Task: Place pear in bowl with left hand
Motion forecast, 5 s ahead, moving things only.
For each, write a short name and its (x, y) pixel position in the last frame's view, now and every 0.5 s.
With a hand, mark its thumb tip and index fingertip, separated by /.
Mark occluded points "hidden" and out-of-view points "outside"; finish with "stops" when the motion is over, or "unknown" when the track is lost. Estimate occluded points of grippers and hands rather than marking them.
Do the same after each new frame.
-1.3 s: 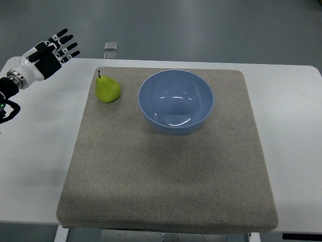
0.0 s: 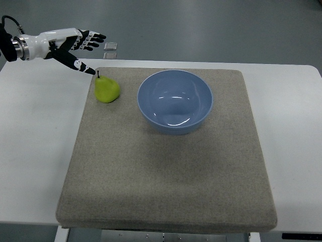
green pear: (107, 89) (107, 89) (107, 89) (107, 89) (104, 87) (98, 71) (132, 75) (163, 90) (174, 102) (177, 106) (178, 106)
white and black robot hand: (95, 73)/(106, 37) (98, 97)/(117, 64) (105, 104)/(125, 72) (107, 107)/(126, 77) (106, 103)/(120, 81) (102, 88)/(116, 67) (133, 94)/(152, 73) (161, 109)/(183, 90) (164, 115)/(194, 91) (157, 87)/(189, 52) (139, 68)/(164, 33)

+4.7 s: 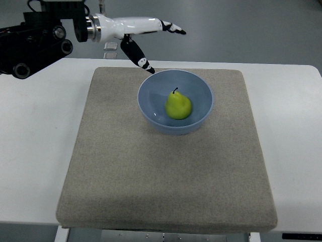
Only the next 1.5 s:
white and black robot hand: (154, 73)/(186, 33) (131, 65)/(153, 33) (109, 58)/(120, 33) (86, 51)/(88, 33)

